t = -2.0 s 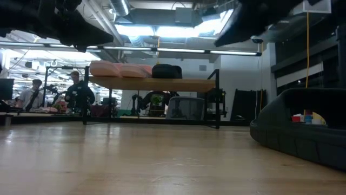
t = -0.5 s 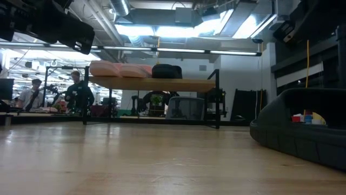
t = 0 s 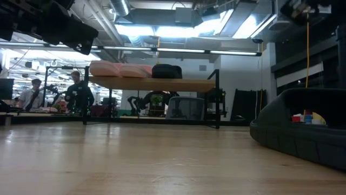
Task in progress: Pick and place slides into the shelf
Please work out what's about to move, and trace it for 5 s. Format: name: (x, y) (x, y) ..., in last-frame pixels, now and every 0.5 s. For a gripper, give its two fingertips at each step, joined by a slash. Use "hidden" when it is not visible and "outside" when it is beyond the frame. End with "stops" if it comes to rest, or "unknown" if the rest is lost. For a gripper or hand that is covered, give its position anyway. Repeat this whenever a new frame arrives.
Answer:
robot's left gripper: (97, 34)/(96, 34) (97, 34)/(96, 34) (97, 34)/(96, 34) (95, 40)/(95, 40) stops
robot's right gripper: outside outside outside outside outside/(329, 57) (345, 98)/(320, 92) (323, 103)/(309, 97) (320, 103)/(308, 98) (302, 101)/(294, 97) (301, 101)/(293, 97) (300, 102)/(290, 96)

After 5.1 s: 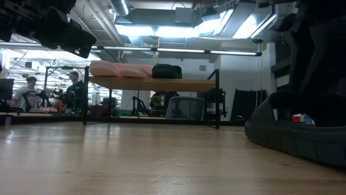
black slide sandal: (305, 129) (305, 128) (305, 122) (305, 117) (305, 101) (304, 85) (281, 41) (254, 18) (234, 9) (233, 13) (233, 18)
robot's right gripper: (301, 104)/(290, 98) (303, 114)/(292, 106) (300, 111)/(291, 104) (295, 108)/(294, 107) (295, 108)/(295, 107) (290, 77)/(289, 77) (272, 29)/(271, 29) (249, 5)/(248, 5) outside (216, 3)/(216, 2) (238, 18)/(238, 18)

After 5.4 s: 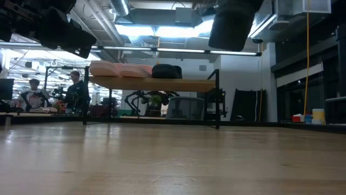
black slide sandal: (233, 22) (218, 34) (210, 42) (206, 49) (203, 55) (201, 60) (201, 63) (200, 63) (198, 63) (196, 65) (195, 67)
robot's right gripper: (231, 22)/(231, 21) (214, 35)/(214, 34) (204, 42)/(204, 42) (206, 46)/(206, 46) (202, 50)/(202, 49) (199, 59)/(199, 58) (198, 60)/(198, 60) (196, 60)/(196, 60) (194, 60)/(194, 59) (196, 66)/(196, 66) (196, 65)/(196, 65)

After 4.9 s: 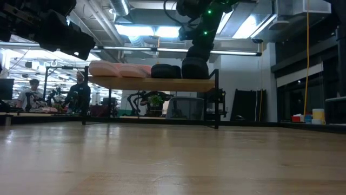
robot's left gripper: (93, 45)/(93, 45) (93, 45)/(93, 45) (93, 46)/(93, 46) (93, 46)/(93, 46) (93, 47)/(93, 47) (93, 47)/(93, 47) (97, 35)/(97, 34) (98, 27)/(98, 27) outside (80, 1)/(80, 1) (88, 23)/(88, 23)
robot's right gripper: (196, 66)/(196, 65) (196, 66)/(196, 66) (194, 68)/(195, 66) (193, 70)/(196, 65) (190, 69)/(193, 64) (191, 48)/(194, 46) (196, 32)/(196, 32) (192, 21)/(192, 21) outside outside outside

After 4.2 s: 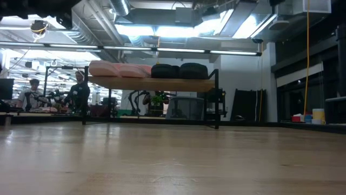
robot's left gripper: outside outside (90, 27)/(90, 27) (92, 38)/(92, 38) (91, 49)/(91, 49) stops
robot's right gripper: outside outside (291, 4)/(290, 6) (297, 3)/(295, 4) (296, 21)/(295, 22) (297, 36)/(295, 36) (297, 36)/(295, 38) (297, 36)/(295, 37) (292, 35)/(290, 36) (275, 47)/(274, 47) (274, 47)/(273, 48)

